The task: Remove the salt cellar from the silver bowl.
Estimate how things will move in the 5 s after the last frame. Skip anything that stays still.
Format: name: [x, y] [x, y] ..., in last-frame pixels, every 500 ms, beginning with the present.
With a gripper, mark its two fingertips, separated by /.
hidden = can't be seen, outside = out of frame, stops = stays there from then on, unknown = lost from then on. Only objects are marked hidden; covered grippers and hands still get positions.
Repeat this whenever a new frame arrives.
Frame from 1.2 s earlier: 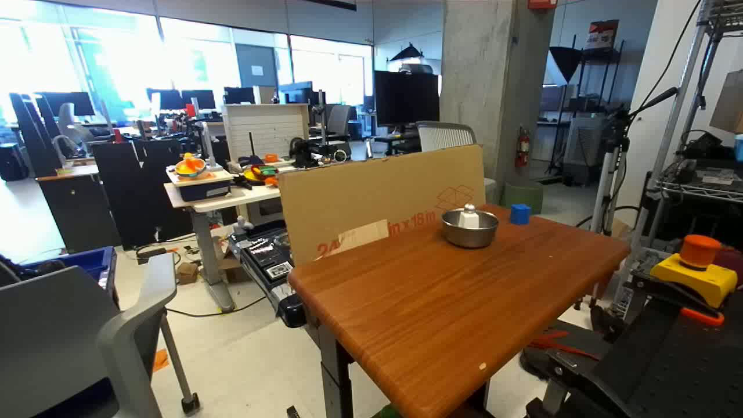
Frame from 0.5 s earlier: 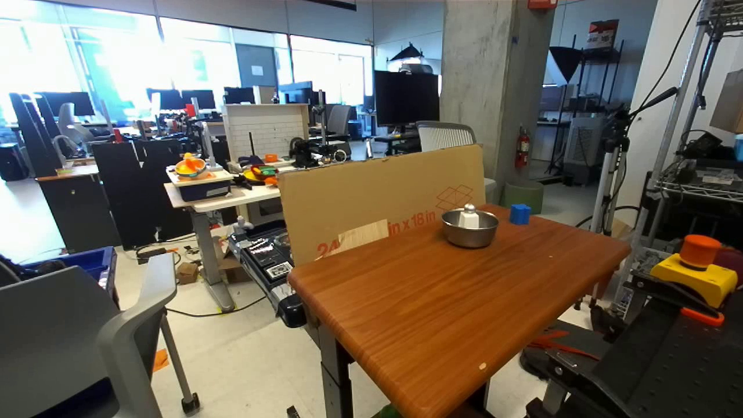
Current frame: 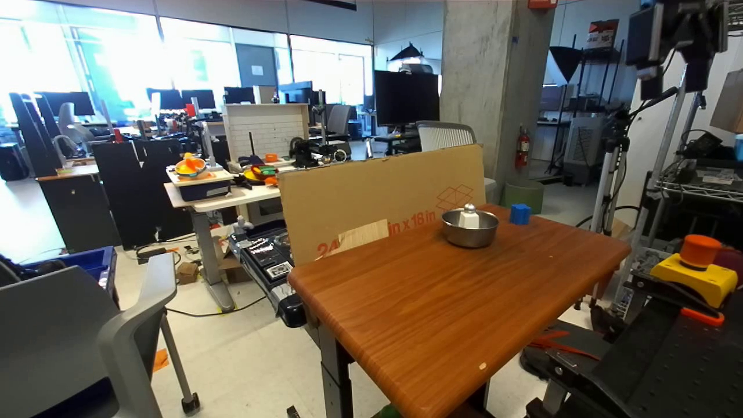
white salt cellar: [468, 224] [468, 224] [468, 224] [468, 224] [467, 223] [466, 222] [482, 212] [523, 188] [550, 190] [564, 216] [576, 238]
gripper: [695, 91]/[654, 99] [588, 136]/[546, 146] [537, 155]/[494, 161] [510, 174]/[469, 179] [497, 193]/[458, 199] [478, 212]/[458, 215] [473, 198]/[460, 200] [517, 160]/[503, 162] [570, 175]/[557, 178] [584, 204]/[572, 208] [581, 223]/[568, 227]

